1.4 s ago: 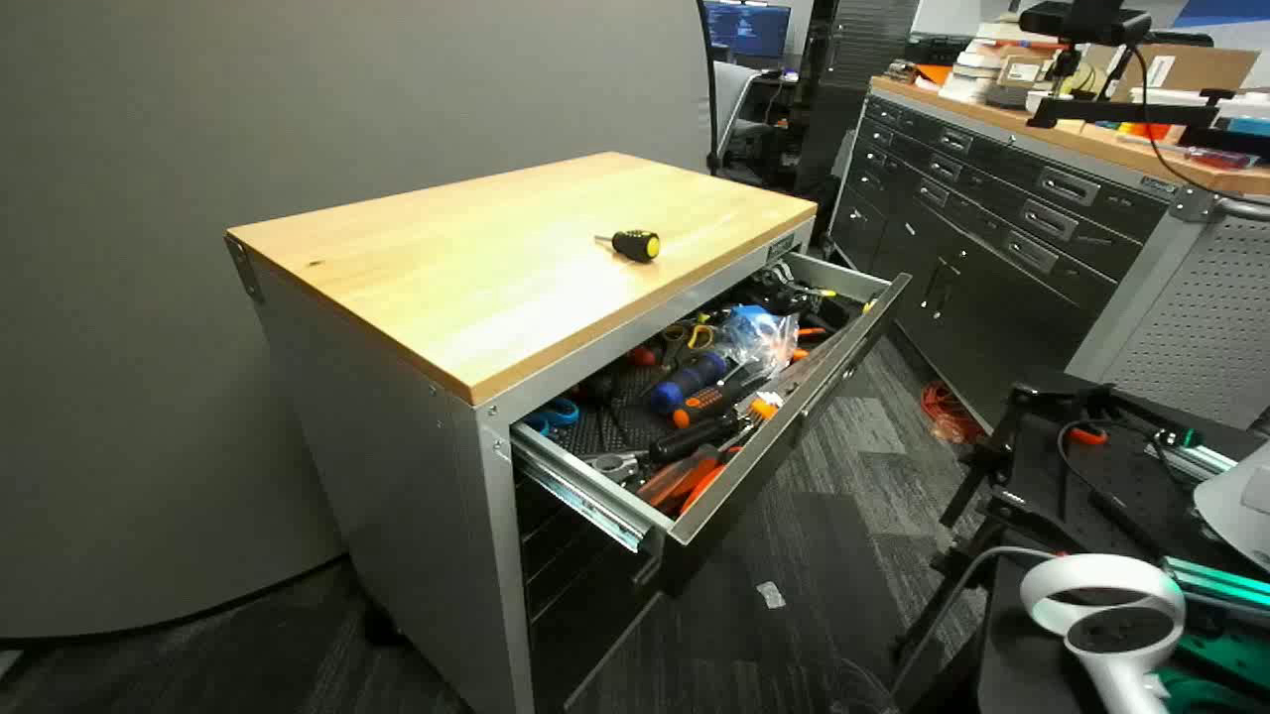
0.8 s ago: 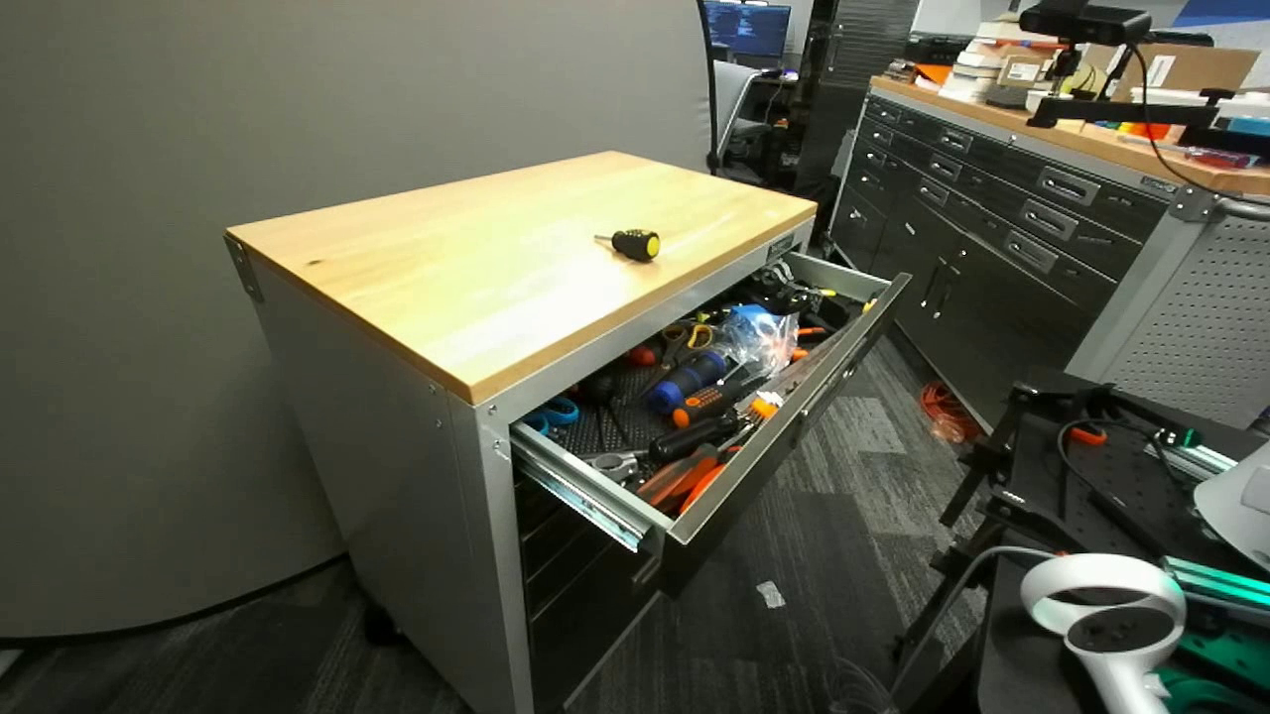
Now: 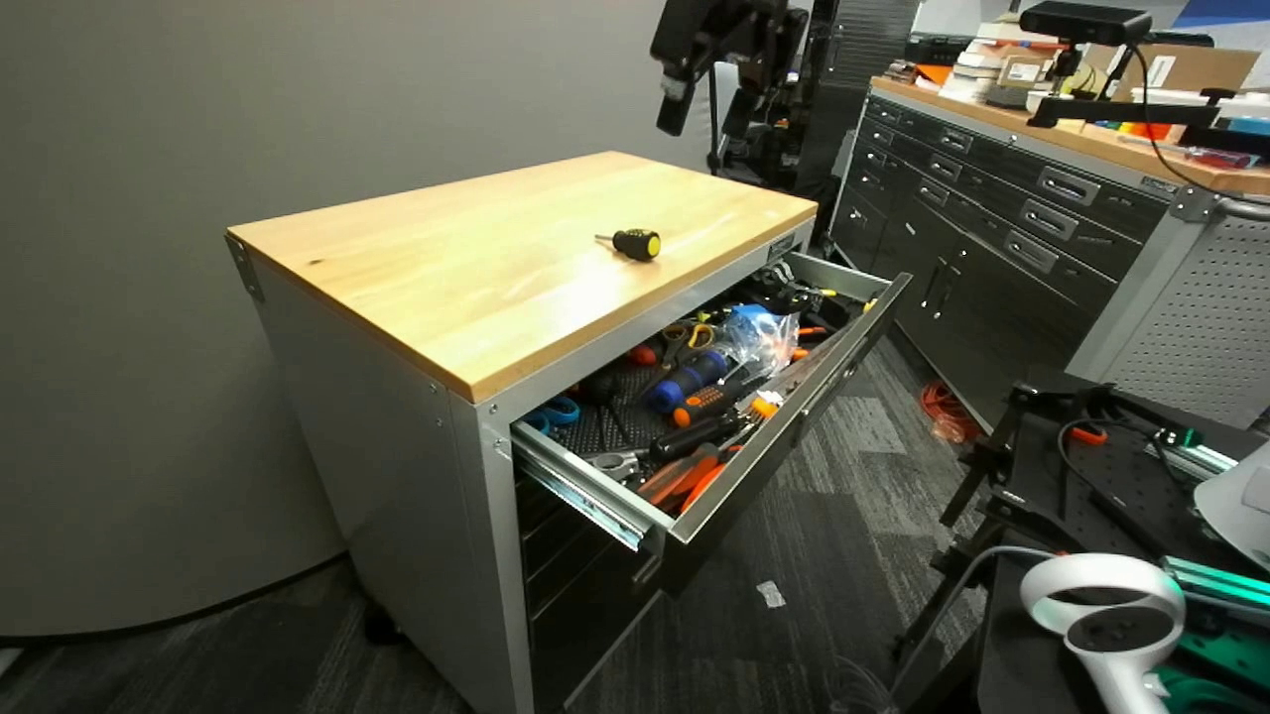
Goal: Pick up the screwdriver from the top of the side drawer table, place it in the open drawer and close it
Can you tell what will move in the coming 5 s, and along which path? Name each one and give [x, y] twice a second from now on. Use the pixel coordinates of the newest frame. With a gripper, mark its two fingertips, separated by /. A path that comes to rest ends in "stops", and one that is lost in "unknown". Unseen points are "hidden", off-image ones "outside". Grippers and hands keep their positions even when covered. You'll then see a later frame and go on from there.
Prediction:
stubby black and yellow screwdriver: [631, 244] [631, 244] [631, 244] [633, 245] [640, 245] [650, 244] [714, 246] [732, 342] [738, 374] [742, 367] [727, 362]
gripper: [728, 136]/[670, 133] [662, 172]/[605, 184] [651, 200]/[596, 216] [659, 227]/[605, 245] [641, 254]/[614, 263] [647, 255]/[626, 261] [723, 253]/[701, 259] [760, 292]/[722, 297] [848, 339]/[777, 357] [909, 384]/[856, 406] [830, 417]/[816, 420]

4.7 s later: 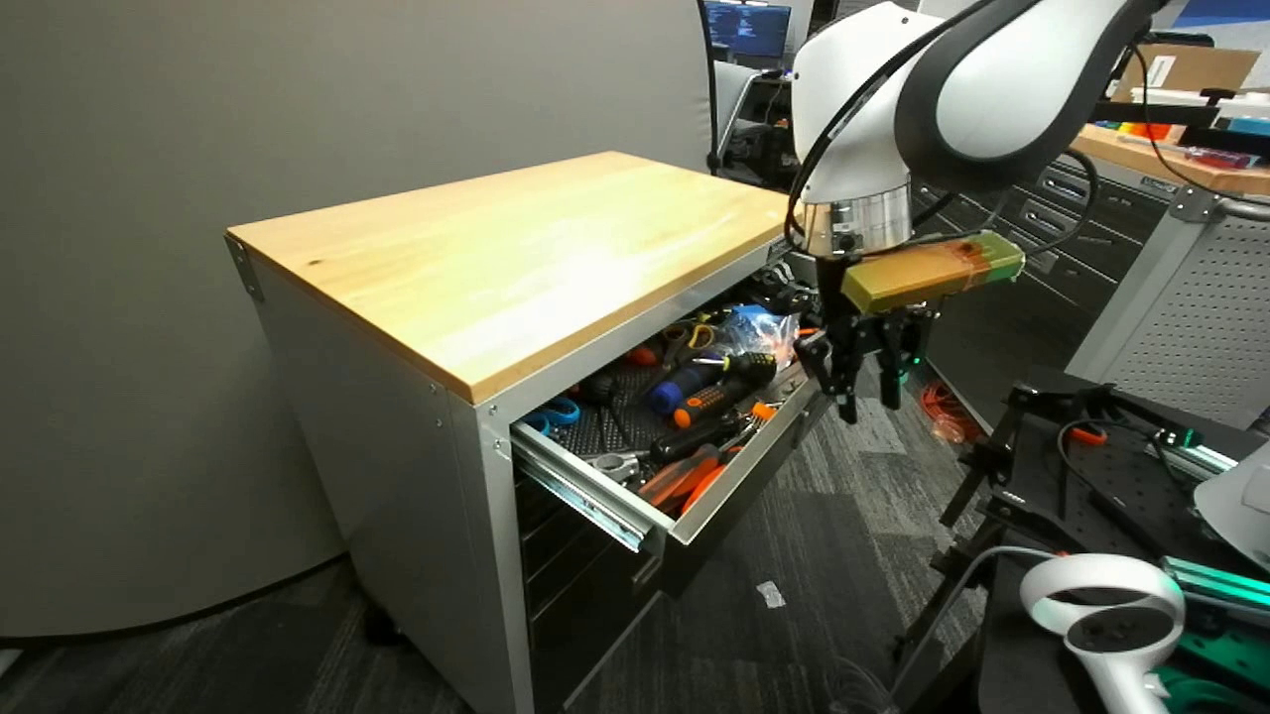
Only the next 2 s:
stubby black and yellow screwdriver: [742, 367] [708, 355] [675, 341] hidden hidden
black metal tool drawer: [702, 397] [668, 381] [617, 356] [593, 345] [593, 345]
gripper: [890, 404]/[849, 419] [796, 414]/[795, 414] [716, 375]/[716, 375] [687, 355]/[685, 354] [707, 333]/[659, 330]

